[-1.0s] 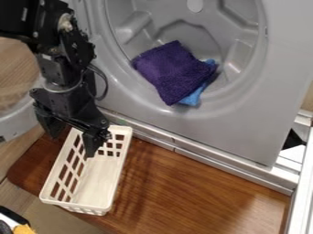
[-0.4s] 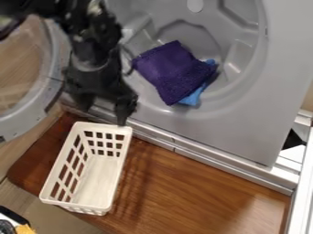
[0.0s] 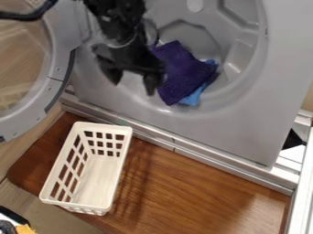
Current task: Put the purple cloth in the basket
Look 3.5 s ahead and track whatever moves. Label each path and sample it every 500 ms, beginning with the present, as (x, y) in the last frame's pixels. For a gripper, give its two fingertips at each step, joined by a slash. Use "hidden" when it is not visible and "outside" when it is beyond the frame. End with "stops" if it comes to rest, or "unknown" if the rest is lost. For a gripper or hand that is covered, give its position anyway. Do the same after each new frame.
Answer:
purple cloth: (174, 71) (177, 73) (173, 75) (170, 76) (165, 69) (145, 83) (122, 118) (99, 154)
black robot gripper: (115, 85)/(151, 95) (134, 86)/(161, 94) (141, 93)/(152, 95) (141, 94)/(146, 96) (132, 84)/(137, 86) (111, 98)/(116, 100) (88, 134)/(93, 136) (66, 171)/(71, 173)

